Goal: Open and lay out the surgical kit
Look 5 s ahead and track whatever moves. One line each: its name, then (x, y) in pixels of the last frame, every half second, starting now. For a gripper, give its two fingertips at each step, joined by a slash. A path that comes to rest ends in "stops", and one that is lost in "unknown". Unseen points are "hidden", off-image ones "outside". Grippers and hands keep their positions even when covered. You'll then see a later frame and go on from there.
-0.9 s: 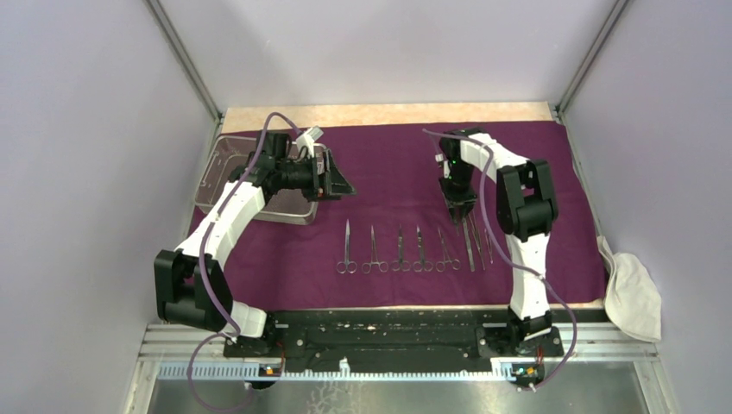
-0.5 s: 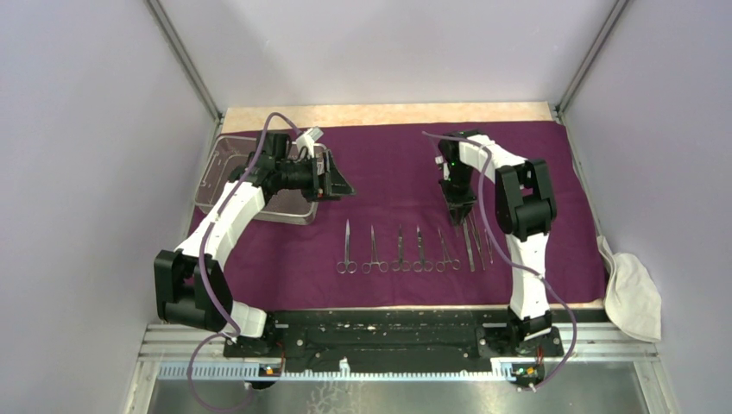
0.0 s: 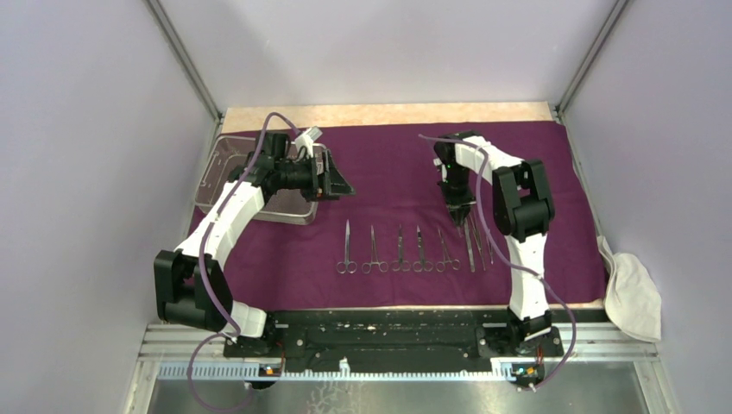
slim steel tweezers: (459, 223) (459, 223) (459, 224) (459, 223) (465, 216) (480, 210) (519, 217) (512, 236) stops
robot's left gripper: (340, 196)/(354, 191) (340, 196)/(354, 191) (339, 196)/(354, 192) (338, 195)/(353, 191) (338, 196)/(354, 191) (338, 197)/(353, 192) (338, 197)/(353, 193) (339, 202)/(356, 199) (338, 208)/(357, 207) stops
robot's right gripper: (457, 225)/(459, 225) (456, 225)/(460, 224) (458, 225)/(459, 225) (458, 225)/(459, 225) (458, 221)/(458, 221) (462, 214)/(462, 214) (523, 217)/(523, 217) (514, 237)/(514, 237) (513, 245)/(513, 245) stops

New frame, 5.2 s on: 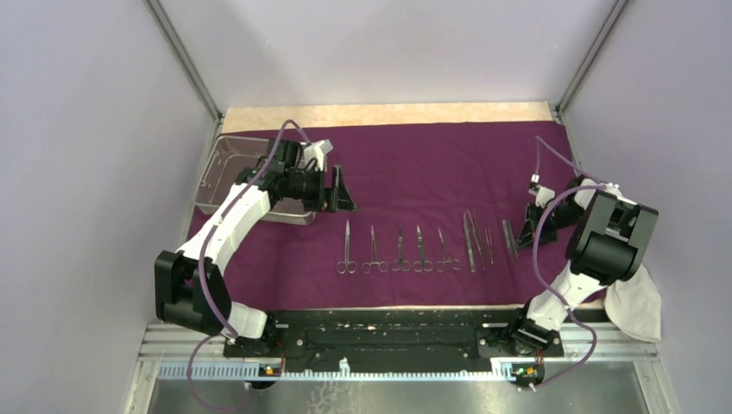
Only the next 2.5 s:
robot's left gripper: (337, 210)/(356, 209) (337, 210)/(356, 209) (337, 210)/(357, 209) (334, 207)/(354, 204) (302, 154)/(329, 151) (259, 103)/(293, 101)
robot's right gripper: (516, 247)/(516, 247) (520, 246)/(520, 246) (522, 249)/(522, 249) (529, 231)/(542, 234) (493, 156)/(528, 160) (530, 139)/(571, 147)

